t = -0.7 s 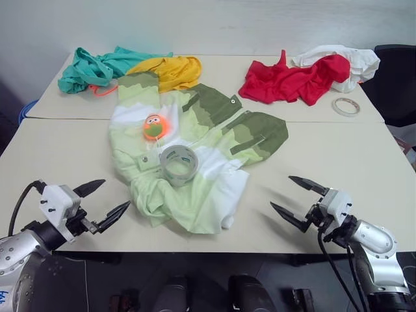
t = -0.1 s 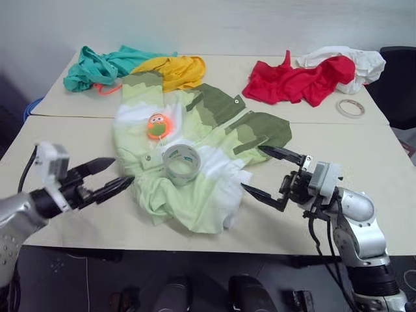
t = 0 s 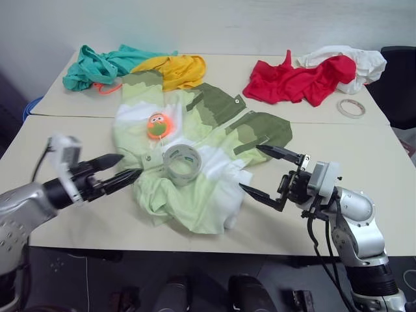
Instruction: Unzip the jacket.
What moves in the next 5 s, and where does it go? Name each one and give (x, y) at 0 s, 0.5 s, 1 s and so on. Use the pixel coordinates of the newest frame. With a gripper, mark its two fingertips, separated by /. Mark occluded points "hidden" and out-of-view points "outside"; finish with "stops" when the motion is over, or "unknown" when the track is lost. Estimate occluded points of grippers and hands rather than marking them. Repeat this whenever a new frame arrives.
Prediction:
clear tape roll: (182, 164) (173, 155) (164, 145) (107, 161) (29, 194) (23, 197) (20, 202) stops
green and white jacket: (191, 151) (188, 151) (186, 151) (187, 151) (188, 151) (182, 151) (177, 152) (175, 152) (171, 152) (162, 155) (173, 162)
orange plush zipper charm: (159, 127) (156, 127) (153, 127) (154, 127) (156, 127) (149, 128) (144, 129) (142, 129) (138, 128) (129, 124) (143, 128)
left gripper: (125, 156)/(144, 170) (133, 148)/(143, 158) (140, 139)/(143, 146) (92, 160)/(92, 166) (12, 198)/(16, 208) outside (134, 172)/(144, 204) (172, 198)/(177, 219) (153, 200)/(155, 206) (125, 195)/(125, 202) (131, 200)/(131, 209)
right gripper: (255, 146)/(239, 184) (258, 148)/(241, 183) (261, 149)/(243, 182) (251, 151)/(234, 186) (235, 155)/(223, 194) (249, 151)/(241, 184) (263, 135)/(259, 164) (260, 134)/(256, 153) (258, 150)/(257, 156) (263, 176)/(263, 181) (268, 189)/(269, 197)

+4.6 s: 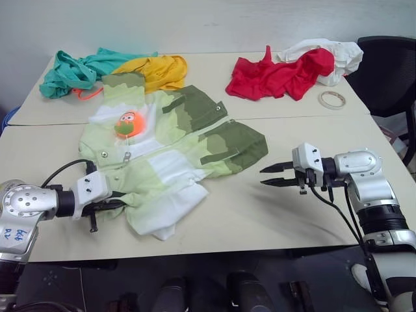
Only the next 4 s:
clear tape roll: (19, 203) (21, 200) (23, 198) (26, 195) (27, 194) (19, 200) (17, 203) (23, 201) (29, 198)
green and white jacket: (162, 155) (176, 164) (189, 172) (203, 184) (206, 196) (201, 199) (199, 199) (204, 198) (208, 198)
orange plush zipper charm: (129, 124) (146, 129) (163, 135) (181, 142) (188, 149) (183, 150) (204, 155) (274, 161) (344, 167)
left gripper: (127, 194)/(126, 203) (133, 201)/(132, 210) (138, 208)/(137, 217) (143, 216)/(141, 224) (131, 206)/(132, 225) (137, 182)/(144, 209) (148, 175)/(156, 202) (148, 176)/(158, 202) (148, 177)/(160, 202)
right gripper: (259, 172)/(260, 182) (271, 193)/(271, 201) (282, 214)/(281, 220) (288, 236)/(287, 240) (288, 195)/(292, 214) (230, 145)/(226, 170) (209, 145)/(199, 163) (278, 155)/(270, 166) (346, 165)/(342, 168)

